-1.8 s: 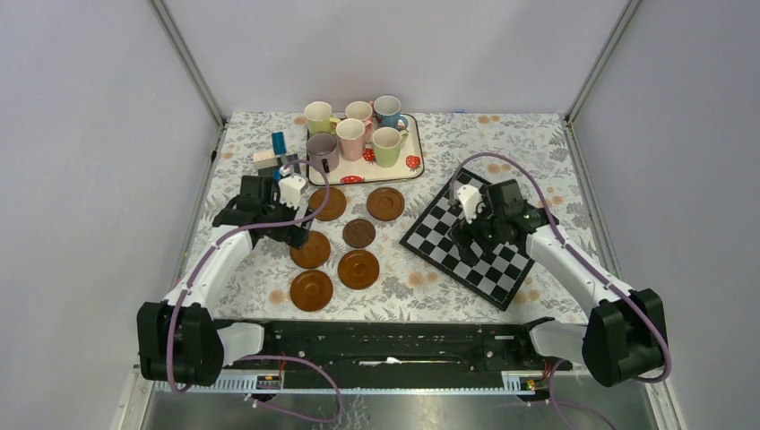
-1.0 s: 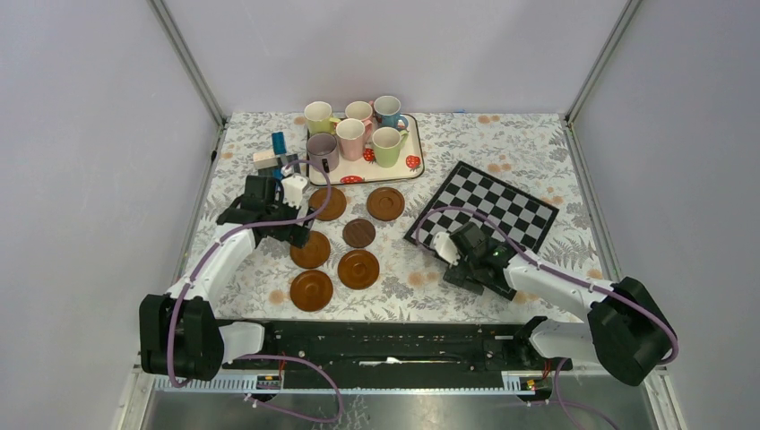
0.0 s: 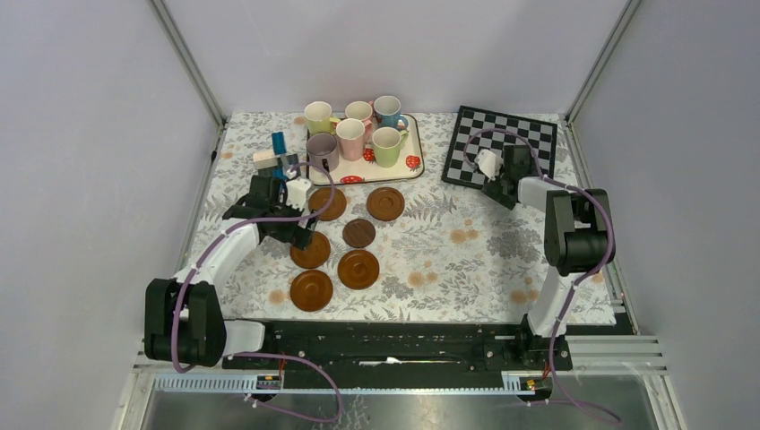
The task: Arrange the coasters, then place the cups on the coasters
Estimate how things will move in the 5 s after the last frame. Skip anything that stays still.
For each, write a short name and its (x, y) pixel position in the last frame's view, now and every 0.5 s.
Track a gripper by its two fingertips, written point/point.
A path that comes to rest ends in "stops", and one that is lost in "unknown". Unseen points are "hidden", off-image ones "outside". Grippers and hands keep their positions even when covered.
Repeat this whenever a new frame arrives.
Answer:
brown wooden coaster: (385, 203) (385, 203) (385, 203) (385, 203) (385, 203) (397, 211) (434, 220) (468, 223) (487, 223) (498, 224) (503, 226)
brown wooden coaster: (327, 203) (327, 203) (327, 203) (327, 203) (327, 203) (327, 203) (327, 203) (327, 203) (327, 203) (374, 205) (424, 221)
robot's left gripper: (282, 228)/(311, 241) (290, 233)/(315, 249) (284, 231)/(307, 244) (287, 230)/(308, 242) (296, 235)/(312, 247) (297, 235)/(312, 247) (302, 225)/(317, 238) (324, 206)/(341, 218) (336, 204)/(352, 214) (383, 206)/(395, 219) (436, 226)/(444, 241)
robot's right gripper: (511, 197)/(528, 172) (460, 193)/(477, 166) (398, 198)/(413, 180) (388, 209)/(403, 193) (390, 209)/(403, 194) (410, 215)/(421, 203) (448, 222)/(459, 210) (486, 225)/(500, 215) (504, 225)/(518, 216) (513, 227)/(528, 218) (518, 229)/(533, 220)

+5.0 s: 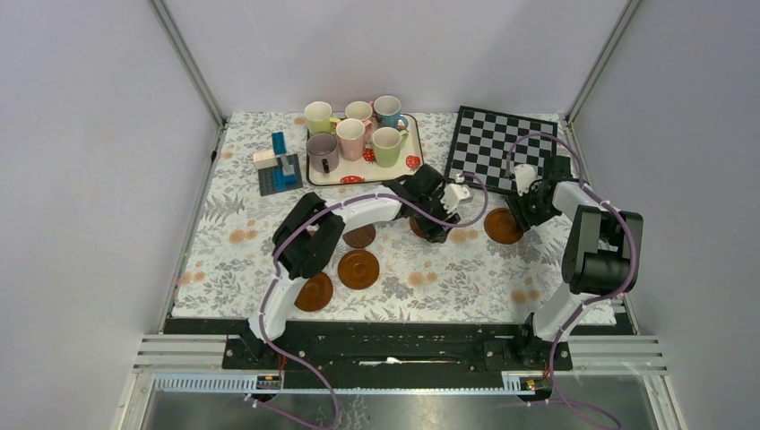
brown wooden coaster: (427, 222) (449, 227) (454, 228) stops
brown wooden coaster: (359, 268) (359, 268) (359, 268) (359, 268) (359, 268) (359, 268) (359, 268) (361, 268) (390, 246) (399, 238) (405, 232)
robot's left gripper: (437, 226)/(445, 241) (458, 231)/(466, 246) (463, 229)/(472, 246) (431, 193)/(443, 212) (339, 217)/(353, 228) (303, 212)/(319, 219) (293, 214)/(310, 220) (294, 216)/(311, 222) (296, 221)/(313, 228) (305, 229)/(320, 239) (321, 231)/(335, 243)
robot's right gripper: (519, 229)/(534, 221) (522, 230)/(537, 222) (519, 233)/(536, 223) (509, 199)/(527, 189) (425, 226)/(437, 211) (378, 254)/(389, 237) (361, 272)/(371, 249) (366, 264)/(375, 245) (395, 241)/(406, 226) (408, 226)/(420, 212) (406, 223)/(419, 208)

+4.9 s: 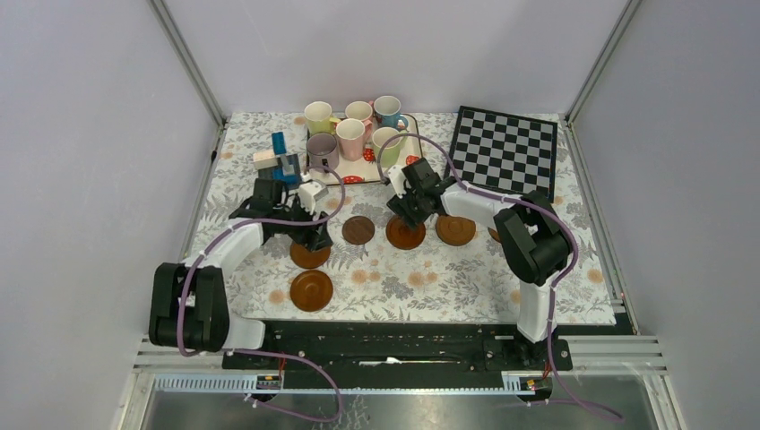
small dark wooden coaster: (359, 230) (359, 230) (359, 230) (359, 242) (359, 258) (360, 274) stops
brown wooden coaster: (310, 249) (310, 249) (310, 249) (310, 249) (310, 249) (310, 249) (310, 249) (310, 249) (331, 239) (350, 231) (357, 233)
robot's left gripper: (318, 230)/(332, 242) (339, 218)/(355, 234) (354, 213)/(365, 225) (356, 229)/(363, 239) (357, 260)/(363, 274) (314, 229)/(328, 244) (285, 243)/(302, 256) (292, 240)/(308, 251) (320, 227)/(328, 233) (345, 216)/(353, 223) (347, 218)/(356, 226)
robot's right gripper: (407, 224)/(420, 210) (409, 214)/(424, 201) (427, 195)/(445, 184) (433, 200)/(450, 189) (434, 200)/(451, 189) (437, 205)/(454, 195) (443, 213)/(460, 202) stops

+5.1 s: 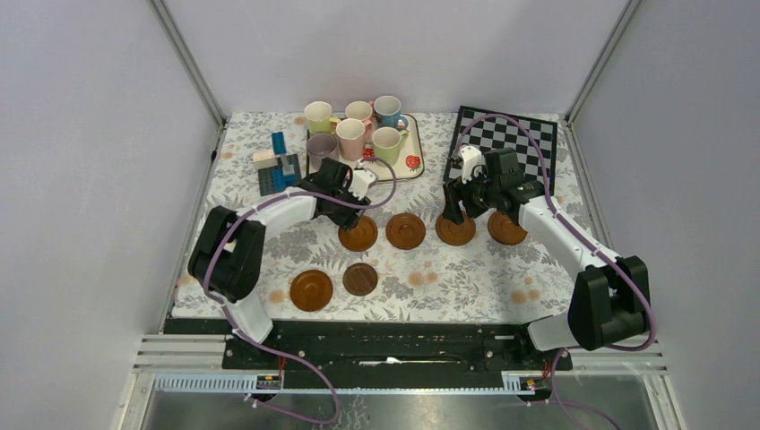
brown wooden coaster: (311, 290) (311, 290) (311, 290) (311, 290) (310, 282) (309, 269) (311, 245) (311, 236) stops
robot's left gripper: (344, 214)/(355, 225) (296, 240)/(314, 256) (295, 267)/(311, 285) (296, 265)/(309, 281) (299, 268)/(310, 287) (299, 259)/(308, 270) (298, 228)/(308, 237) (300, 222)/(310, 230) (299, 218)/(310, 227) (334, 217)/(346, 234) (352, 258)/(359, 275)

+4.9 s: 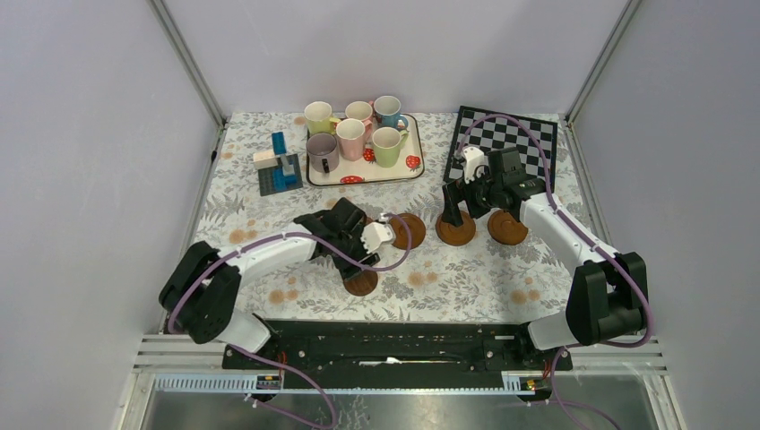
small dark wooden coaster: (360, 279) (345, 277) (325, 273) (292, 263) (264, 251) (265, 240) stops
robot's left gripper: (352, 258)/(359, 275) (350, 265)/(354, 276) (307, 265)/(313, 275) (254, 265)/(263, 273) (245, 241)/(254, 247) (246, 229)/(256, 234) (245, 218)/(259, 225) (244, 183)/(273, 196) (273, 198)/(298, 212) (287, 196)/(313, 204) (286, 195)/(313, 201)
robot's right gripper: (443, 218)/(467, 205) (443, 218)/(467, 205) (444, 218)/(467, 204) (444, 218)/(467, 204) (444, 218)/(467, 205) (444, 219)/(467, 205) (443, 216)/(466, 202) (430, 180)/(452, 165) (416, 159)/(424, 133) (410, 152)/(413, 125) (404, 159)/(404, 132)

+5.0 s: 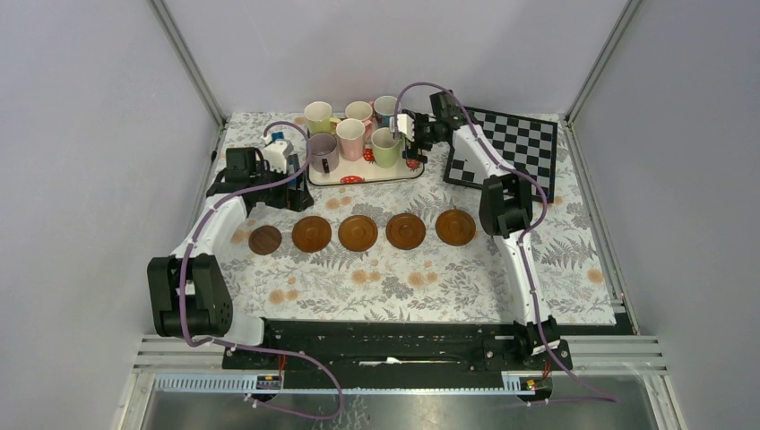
light green mug: (386, 147) (380, 150) (380, 150) (379, 150) (377, 151) (376, 152) (374, 155) (390, 144) (452, 128) (492, 175) (510, 206)
robot's right gripper: (404, 159)/(404, 132) (407, 168)/(405, 149) (404, 155)/(405, 135) (400, 159)/(402, 139) (393, 165)/(393, 149) (391, 164)/(393, 153) (390, 163)/(391, 160) (401, 157)/(402, 155) (462, 136)/(465, 133) (517, 203)/(520, 201) (518, 227)/(521, 226)

